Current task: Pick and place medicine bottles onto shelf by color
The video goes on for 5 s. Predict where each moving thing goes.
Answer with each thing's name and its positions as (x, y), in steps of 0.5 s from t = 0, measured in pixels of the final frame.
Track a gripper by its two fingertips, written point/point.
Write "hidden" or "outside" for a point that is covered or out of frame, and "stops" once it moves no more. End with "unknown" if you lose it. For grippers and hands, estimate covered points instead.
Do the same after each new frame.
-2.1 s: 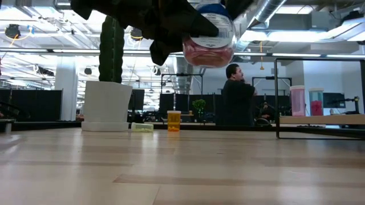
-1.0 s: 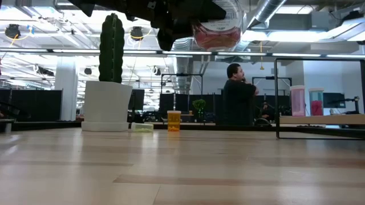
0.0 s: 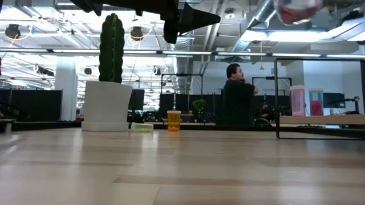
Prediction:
large clear jar with blue lid: (298, 2) (335, 49) (356, 81) (356, 91) (353, 92) (354, 93) (355, 93) (353, 93) (351, 93) (353, 93) (357, 93)
robot's left gripper: (221, 18)/outside (221, 20)/outside (220, 24)/(230, 4) (220, 24)/(230, 3) (220, 24)/(230, 3) (220, 24)/(230, 3) (220, 24)/(230, 3) (220, 24)/(230, 3) (220, 24)/(230, 3) (220, 25)/(230, 4) (217, 29)/(228, 10)
robot's right gripper: outside (329, 40)/(332, 44) (350, 68)/(356, 69) (342, 78)/(353, 79) (341, 80)/(353, 81) (346, 88)/(359, 86) (347, 89)/(359, 87) (350, 84)/(359, 82) (343, 82)/(347, 83) (355, 87)/(357, 85) (364, 91)/(362, 88)

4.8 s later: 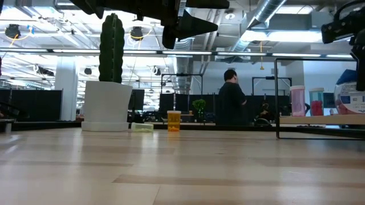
robot's left gripper: (219, 26)/(229, 6) (206, 36)/(219, 22) (197, 61)/(210, 53) (194, 70)/(208, 61) (195, 72)/(208, 62) (194, 72)/(208, 62) (193, 73)/(207, 64) stops
robot's right gripper: (364, 90)/(362, 87) outside/(361, 87) outside/(358, 84) (364, 87)/(358, 84) (362, 85)/(359, 82) (360, 85)/(361, 83) (356, 87)/(359, 85) (353, 88)/(363, 84) (341, 51)/(354, 54) outside/(286, 15) outside/(264, 14)

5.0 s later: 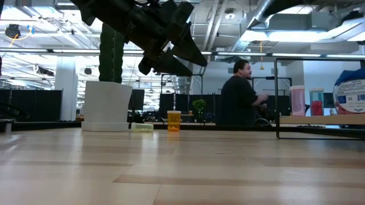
robot's left gripper: (193, 74)/(206, 66) (192, 75)/(206, 66) (192, 76)/(207, 65) (163, 108)/(180, 99) (171, 109)/(183, 93) (46, 97)/(42, 63) outside outside outside outside outside
robot's right gripper: outside/(264, 14) outside/(240, 15) (228, 3)/(239, 19) (229, 15)/(240, 25) (230, 18)/(239, 26) (229, 17)/(239, 26) (225, 12)/(236, 23) (221, 6)/(233, 20) stops

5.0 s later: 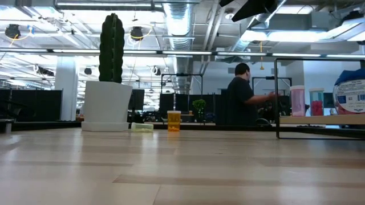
teal vial with pink pills: hidden hidden hidden hidden (132, 110) (142, 117) (153, 122) (157, 122) stops
robot's left gripper: outside outside outside outside (97, 103)/(98, 100) (139, 116)/(142, 112) (153, 115)/(155, 114) (158, 117)/(162, 116) (158, 113)/(163, 111) (133, 78)/(137, 76) (128, 69)/(136, 57)
robot's right gripper: (220, 5)/(233, 20) (220, 6)/(233, 20) (220, 6)/(233, 20) (223, 3)/(233, 17) (240, 7)/(245, 19) (241, 8)/(246, 20) (241, 9)/(246, 20) (242, 10)/(247, 21) (243, 10)/(247, 21) (251, 17)/(254, 27) (231, 19)/(238, 31)

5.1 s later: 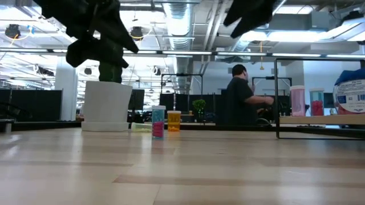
teal vial with pink pills: (158, 122) (158, 122) (158, 122) (158, 122) (158, 122) (158, 122) (161, 120) (166, 113) (211, 96) (279, 78) (330, 89)
robot's left gripper: (129, 67)/(137, 54) (119, 60)/(125, 44) (95, 41)/(98, 15) (89, 41)/(92, 16) (88, 44)/(91, 20) (86, 49)/(90, 26) (85, 50)/(89, 28) (85, 50)/(89, 28) (87, 50)/(91, 28) (99, 56)/(105, 39) (111, 63)/(119, 50)
robot's right gripper: (225, 24)/(232, 35) (183, 42)/(193, 50) (158, 63)/(170, 71) (155, 86)/(167, 89) (151, 99)/(165, 100) (151, 112)/(164, 111) (154, 114)/(162, 115) (157, 113)/(161, 114) (194, 80)/(196, 83) (267, 67)/(267, 73) (322, 77)/(321, 79)

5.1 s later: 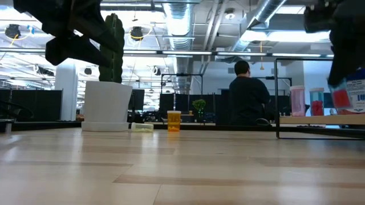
teal vial with pink pills: (339, 93) (333, 96) (327, 99) stops
robot's left gripper: (112, 65)/(120, 52) (113, 66)/(121, 53) (113, 66)/(121, 53) (112, 66)/(120, 54) (115, 64)/(123, 53) (114, 76)/(122, 64) (111, 78)/(114, 67) (114, 78)/(117, 68) (123, 76)/(130, 67) (133, 65)/(141, 50) (123, 57)/(132, 37)
robot's right gripper: (328, 83)/(328, 84) (320, 93)/(325, 94) (318, 94)/(326, 95) (319, 73)/(327, 77) (277, 23)/(282, 38) outside/(228, 11) (211, 6)/(219, 20) (205, 4)/(214, 19) (195, 24)/(203, 36) (185, 60)/(191, 63) (173, 80)/(181, 82)

